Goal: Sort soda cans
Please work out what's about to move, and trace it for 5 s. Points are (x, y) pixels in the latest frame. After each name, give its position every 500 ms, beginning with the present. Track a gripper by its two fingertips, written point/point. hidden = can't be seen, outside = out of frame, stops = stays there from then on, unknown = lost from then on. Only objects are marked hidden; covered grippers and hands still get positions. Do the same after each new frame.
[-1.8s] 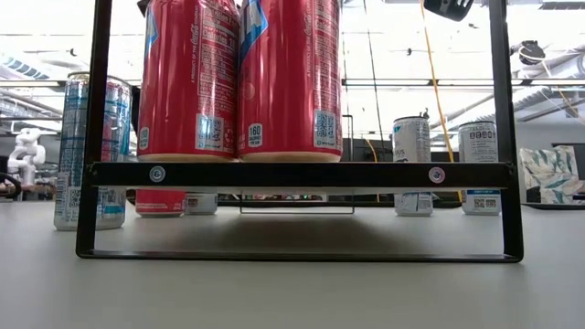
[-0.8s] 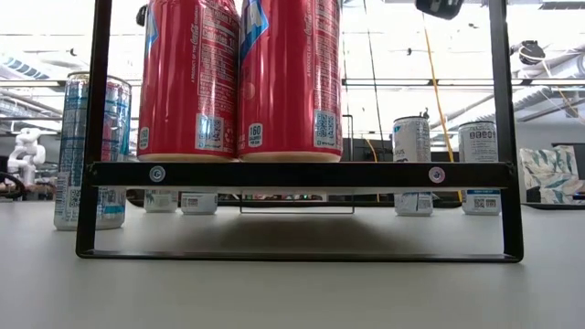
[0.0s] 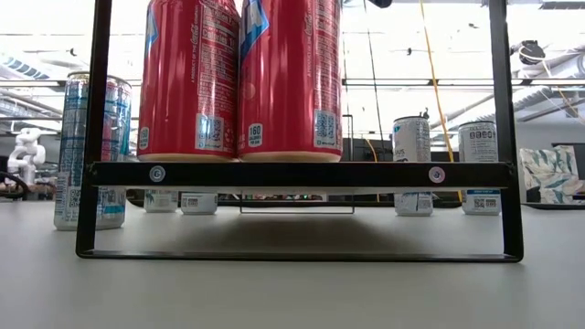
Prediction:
red Fanta can: hidden hidden hidden hidden hidden hidden hidden hidden hidden (424, 3) (415, 26)

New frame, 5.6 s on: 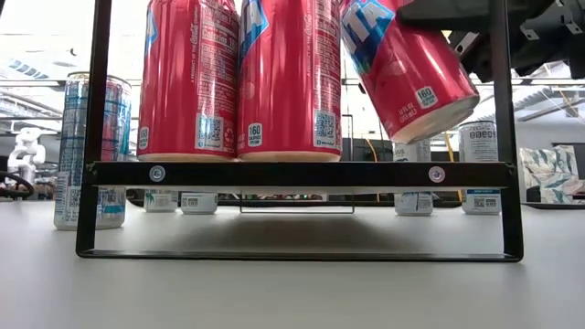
red Fanta can: (402, 59) (394, 68) (392, 72) (395, 77) (395, 77) (394, 75) (394, 79) (393, 82) stops
right gripper: (398, 16)/(377, 42) (385, 29)/(368, 52) (381, 36)/(365, 58) (383, 41)/(368, 62) (384, 42)/(368, 63) (385, 38)/(368, 60) (382, 46)/(367, 66) (383, 52)/(367, 71) (378, 53)/(363, 71) (380, 50)/(364, 69) (388, 60)/(365, 69)

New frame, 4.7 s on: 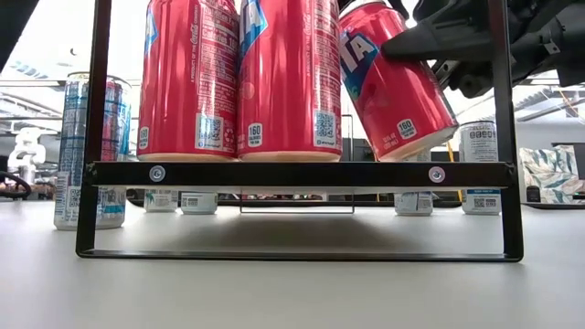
red Fanta can: (392, 81) (387, 83) (381, 84) (376, 85) (377, 85) (378, 86) (378, 86) (378, 86) (377, 84) stops
right gripper: (380, 49)/(365, 68) (393, 67)/(366, 69) (406, 85)/(367, 71) (420, 103)/(367, 73) (421, 89)/(392, 76) (421, 68)/(412, 69) (422, 61)/(421, 64) (410, 83)/(415, 85) (385, 81)/(390, 84) (379, 78)/(384, 81) (377, 71)/(382, 74)

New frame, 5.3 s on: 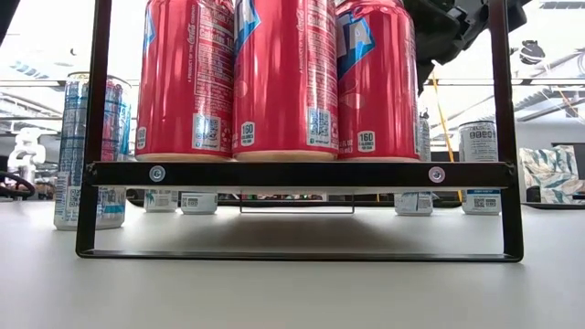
red Fanta can: (375, 79) (384, 71) (389, 67) (389, 66) (389, 66) (389, 66) (389, 66) (389, 66) (389, 66) (392, 67) (395, 68)
red Fanta can: (285, 63) (283, 62) (282, 62) (282, 62) (282, 62) (282, 62) (282, 62) (282, 62) (283, 62) (288, 68) (291, 74)
right gripper: (376, 67)/(380, 69) (391, 70)/(396, 72) (399, 68)/(404, 71) (402, 46)/(407, 48) (395, 18)/(384, 22) (395, 18)/(361, 22) (395, 18)/(352, 22) stops

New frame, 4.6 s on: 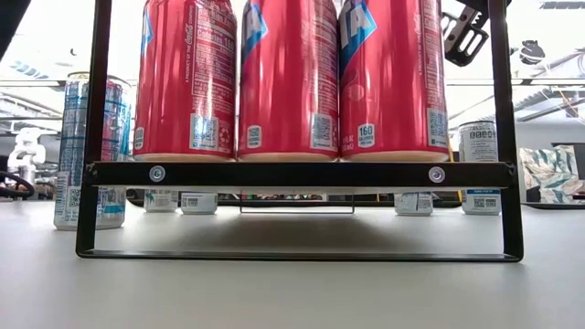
right gripper: (397, 19)/(354, 23) (392, 17)/(353, 21) (385, 19)/(354, 23) (384, 31)/(358, 34) (384, 39)/(363, 41) (384, 44)/(366, 46) outside outside outside outside outside

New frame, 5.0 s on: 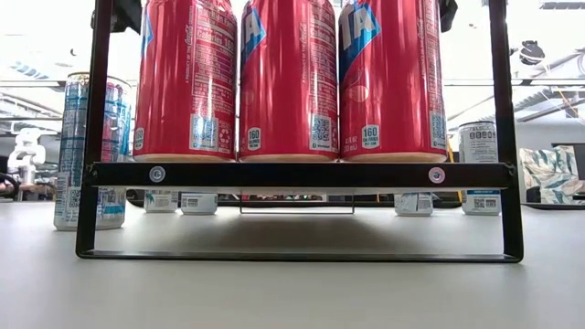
left gripper: (142, 35)/(150, 32) (92, 11)/(101, 9) (77, 33)/(86, 34) (64, 50)/(73, 53) outside outside outside outside outside (27, 12)/(34, 13) (16, 16)/(22, 17)
right gripper: outside outside outside (397, 34)/(361, 36) (395, 42)/(359, 44) (393, 53)/(356, 55) stops

